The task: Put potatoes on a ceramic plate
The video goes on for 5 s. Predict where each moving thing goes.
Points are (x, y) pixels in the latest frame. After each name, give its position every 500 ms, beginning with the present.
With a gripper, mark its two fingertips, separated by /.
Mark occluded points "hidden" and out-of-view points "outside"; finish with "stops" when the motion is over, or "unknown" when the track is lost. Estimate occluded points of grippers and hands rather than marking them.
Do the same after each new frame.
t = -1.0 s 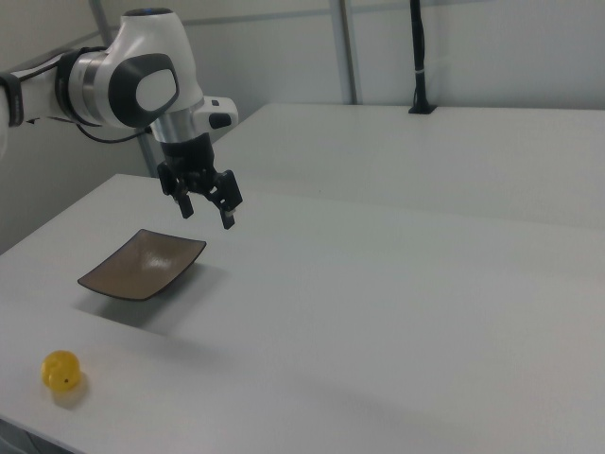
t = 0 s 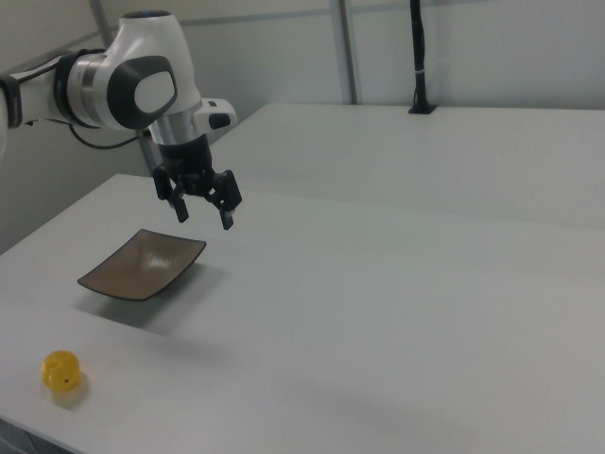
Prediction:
yellow potato: (60, 371) (60, 371) (60, 371) (60, 371) (60, 371) (60, 371) (60, 371) (60, 370) (60, 367) (60, 363) (65, 343)
gripper: (228, 227)/(187, 221) (204, 244)/(157, 245) (157, 269)/(107, 279) (115, 304)/(63, 320) (86, 331)/(34, 350) (80, 341)/(29, 361) (82, 345)/(32, 364) (80, 355)/(30, 373) (78, 365)/(35, 381) (76, 366)/(39, 381) (77, 338)/(41, 350)

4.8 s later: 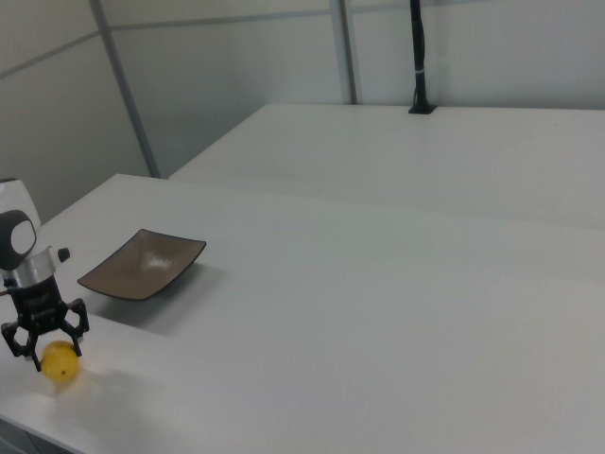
yellow potato: (60, 361) (74, 317) (88, 272) (114, 261) (132, 264) (142, 263) (149, 262) (146, 262) stops
gripper: (77, 356)/(41, 370) (81, 308)/(45, 318) (96, 266)/(65, 269) (136, 253)/(106, 251) (140, 252)/(101, 250) (145, 255)/(106, 252) (157, 251)/(119, 249) (200, 237)/(164, 232) (243, 223)/(207, 212) (249, 208)/(213, 196) (245, 213)/(206, 202)

